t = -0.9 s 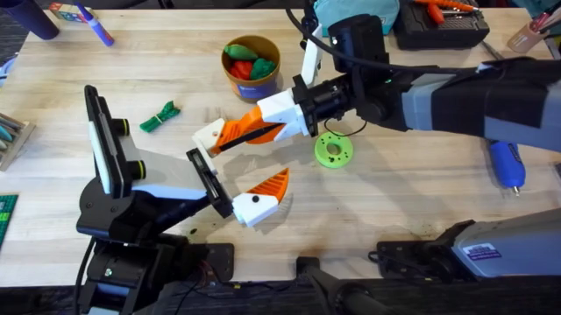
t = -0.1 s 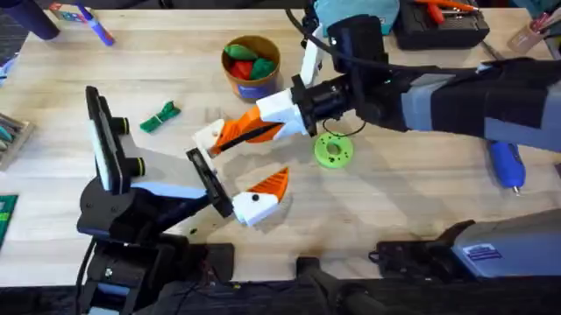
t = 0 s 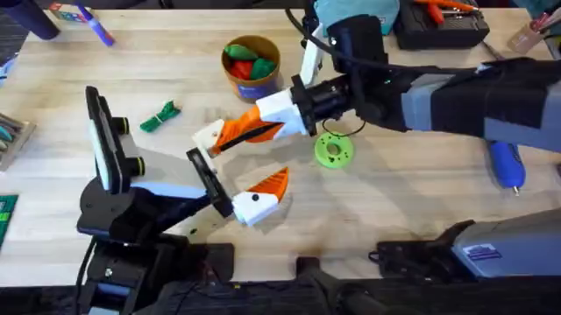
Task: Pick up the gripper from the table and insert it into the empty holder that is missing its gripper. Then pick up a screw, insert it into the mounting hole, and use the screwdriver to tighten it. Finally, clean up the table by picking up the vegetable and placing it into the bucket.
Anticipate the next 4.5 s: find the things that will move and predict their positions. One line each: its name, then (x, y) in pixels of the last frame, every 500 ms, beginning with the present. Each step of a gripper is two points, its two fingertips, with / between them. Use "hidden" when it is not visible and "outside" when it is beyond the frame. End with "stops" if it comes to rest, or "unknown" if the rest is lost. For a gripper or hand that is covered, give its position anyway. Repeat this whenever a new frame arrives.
orange gripper finger piece: (233, 136) (233, 136) (230, 134) (230, 134) (236, 139) (241, 144) stops
left gripper: (259, 128)/(288, 167) (258, 127)/(288, 165) (255, 124)/(285, 162) (255, 124)/(285, 162) (261, 131)/(289, 172) (266, 137)/(293, 181) stops
right gripper: (236, 133)/(245, 141) (230, 135)/(240, 142) (226, 134)/(237, 141) (225, 134)/(236, 141) (228, 139)/(239, 147) (230, 141)/(243, 153) (240, 126)/(252, 143) (247, 117)/(257, 134) stops

